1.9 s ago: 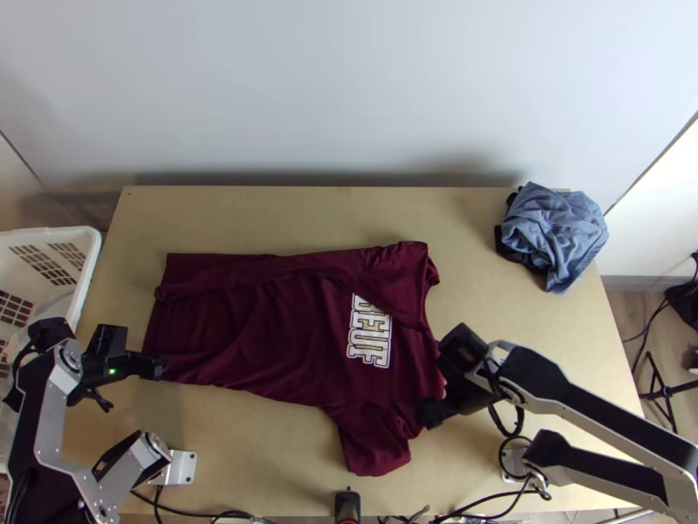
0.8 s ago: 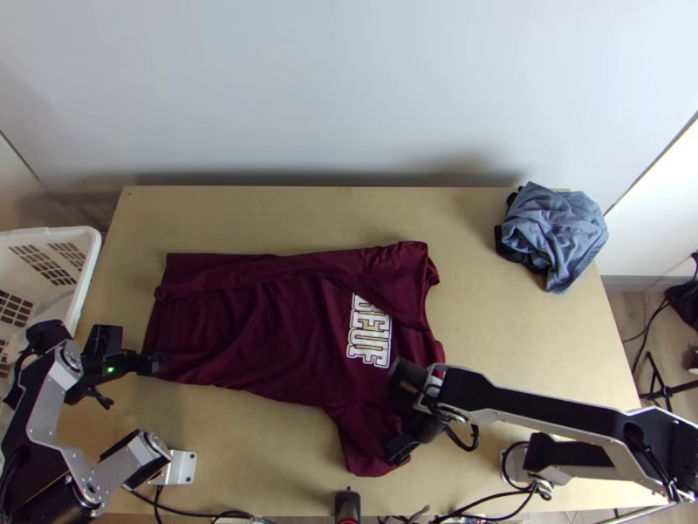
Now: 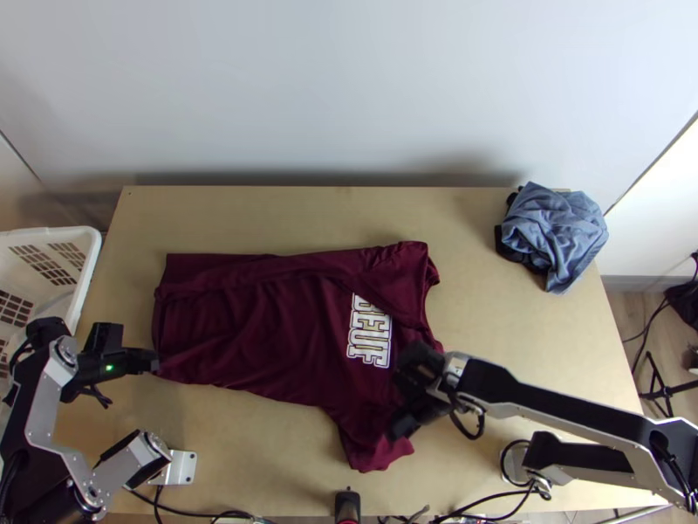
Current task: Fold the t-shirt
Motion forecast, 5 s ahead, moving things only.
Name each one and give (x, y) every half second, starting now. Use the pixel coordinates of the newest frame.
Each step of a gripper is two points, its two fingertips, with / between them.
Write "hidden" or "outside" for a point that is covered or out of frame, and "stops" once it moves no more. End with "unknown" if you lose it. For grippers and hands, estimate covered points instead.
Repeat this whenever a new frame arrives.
maroon t-shirt: (314, 336) (316, 334) (316, 334) (315, 334) (315, 334) (314, 328) (310, 316) (306, 305) (311, 296) (316, 287) (316, 287)
robot's left gripper: (158, 355)/(158, 355) (144, 331)/(144, 331) (148, 333)/(148, 333) (152, 337)/(152, 337) (151, 335)/(151, 335) (150, 333)/(150, 333) (155, 326)/(155, 326) (140, 300)/(140, 300) (147, 275)/(147, 275) (148, 268)/(148, 268) (158, 286)/(158, 286)
robot's right gripper: (385, 430)/(389, 426) (389, 362)/(395, 360) (385, 420)/(409, 406) (396, 473)/(417, 447) (389, 459)/(410, 436) (384, 423)/(385, 422) (377, 376)/(378, 376) (384, 315)/(384, 315) (386, 276)/(387, 276) (410, 252)/(410, 252) (423, 253)/(423, 253)

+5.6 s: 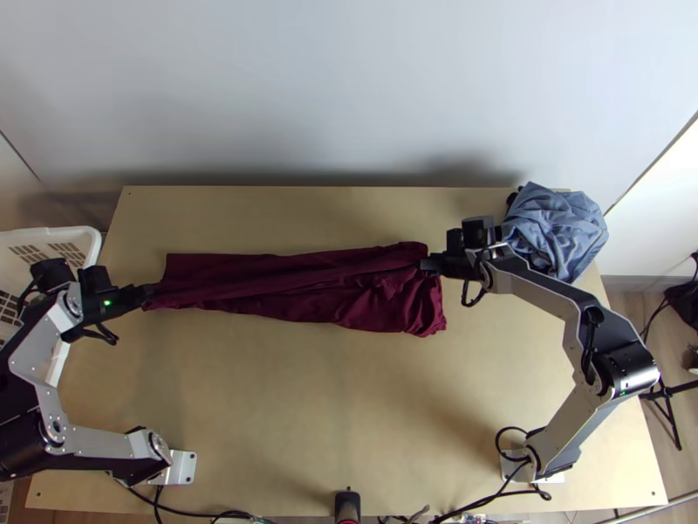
robot's left gripper: (149, 295)/(149, 295) (135, 289)/(135, 289) (160, 271)/(160, 271) (156, 278)/(183, 264) (128, 298)/(158, 285) (138, 305)/(164, 289) (161, 294)/(183, 278) (182, 290)/(183, 289) (161, 292)/(163, 291) (169, 279)/(171, 279) (223, 261)/(225, 261)
robot's right gripper: (423, 261)/(423, 261) (423, 267)/(423, 267) (422, 262)/(422, 262) (420, 259)/(434, 260) (415, 262)/(445, 265) (414, 262)/(447, 261) (416, 270)/(450, 269) (418, 266)/(452, 264) (422, 264)/(456, 261) (420, 263)/(454, 260) (420, 270)/(453, 266)

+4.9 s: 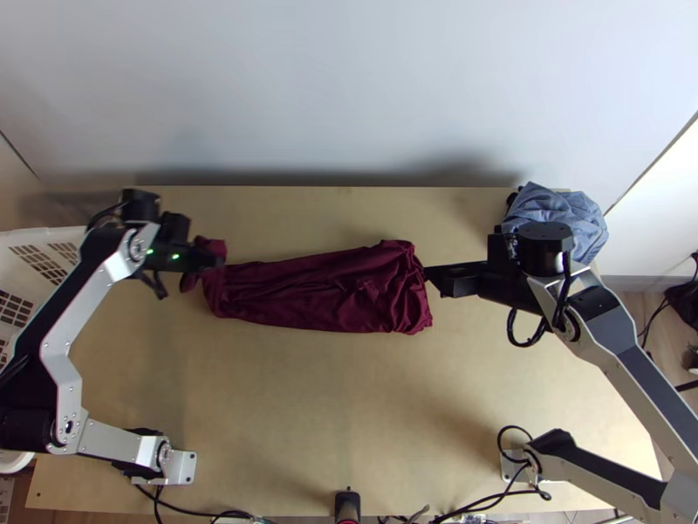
maroon t-shirt: (321, 287) (332, 287) (342, 288) (353, 288) (361, 290) stops
robot's left gripper: (212, 264)/(214, 264) (265, 261)/(267, 262) (312, 275)/(314, 276) (358, 271)/(360, 271) (401, 279)/(402, 279) (412, 282)/(441, 298) (375, 215)/(411, 222) (307, 251)/(307, 251) (300, 274)/(300, 274) (298, 277)/(298, 277) (298, 285)/(298, 285)
robot's right gripper: (420, 269)/(453, 265) (425, 273)/(458, 269) (430, 277)/(463, 274) (437, 288)/(469, 286) (444, 295)/(475, 293) (446, 296)/(477, 294) (436, 304)/(466, 300) (400, 288)/(407, 286) (365, 283)/(365, 283) (381, 295)/(381, 295) (429, 286)/(429, 286)

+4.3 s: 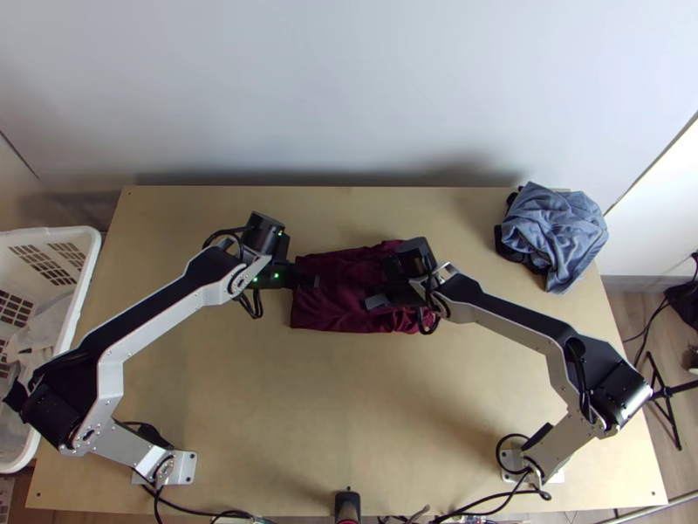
maroon t-shirt: (364, 289) (364, 289) (365, 289) (365, 289) (365, 289) (365, 289) (365, 289) (366, 288) (366, 284) (402, 242) (445, 206)
robot's left gripper: (300, 278)/(300, 278) (297, 280)/(297, 280) (293, 286)/(293, 286) (262, 280)/(262, 280) (241, 283)/(241, 283) (222, 292)/(222, 292) (217, 300)/(217, 300) (216, 307)/(216, 307) (212, 318)/(212, 318) (207, 324)/(207, 324) (200, 318)/(200, 318)
robot's right gripper: (366, 291)/(366, 291) (413, 289)/(413, 289) (445, 294)/(446, 293) (395, 329)/(425, 303) (399, 349)/(414, 312) (392, 346)/(399, 310) (380, 334)/(384, 299) (369, 316)/(373, 285) (372, 286)/(372, 284) (409, 217)/(411, 214) (465, 181)/(469, 178)

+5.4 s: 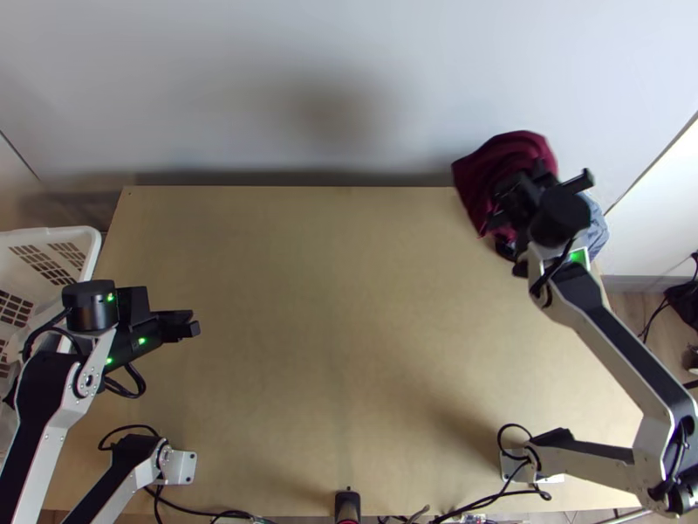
maroon t-shirt: (506, 186) (566, 166) (625, 146) (629, 168) (588, 203) (577, 220) (577, 227) (576, 231) stops
robot's left gripper: (192, 315)/(192, 315) (188, 308)/(188, 308) (186, 301)/(186, 301) (184, 309)/(184, 309) (169, 313)/(169, 313) (169, 315)/(169, 315) (167, 317)/(167, 317) (166, 321)/(166, 321) (164, 324)/(164, 324) (152, 306)/(152, 306) (139, 300)/(155, 297)
robot's right gripper: (532, 158)/(535, 156) (581, 131)/(585, 130) (655, 117)/(660, 116) (656, 138)/(660, 136) (597, 179)/(601, 177) (559, 211)/(562, 209) (550, 237)/(552, 236) (528, 241)/(560, 225) (492, 260)/(530, 239) (491, 263)/(537, 257) (547, 273)/(589, 288)

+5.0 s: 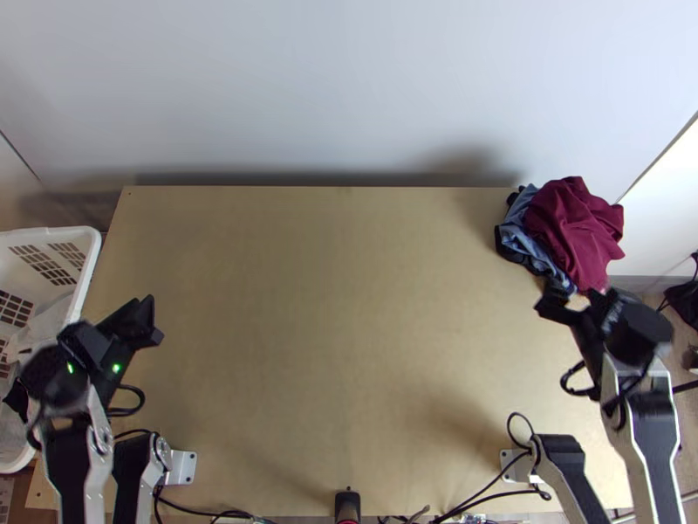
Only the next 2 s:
robot's left gripper: (139, 300)/(155, 297) (134, 302)/(149, 302) (144, 310)/(171, 310) (151, 322)/(184, 319) (150, 324)/(184, 321)
robot's right gripper: (547, 273)/(589, 288) (563, 288)/(608, 300) (520, 311)/(566, 309) (505, 322)/(548, 318) (504, 323)/(547, 320)

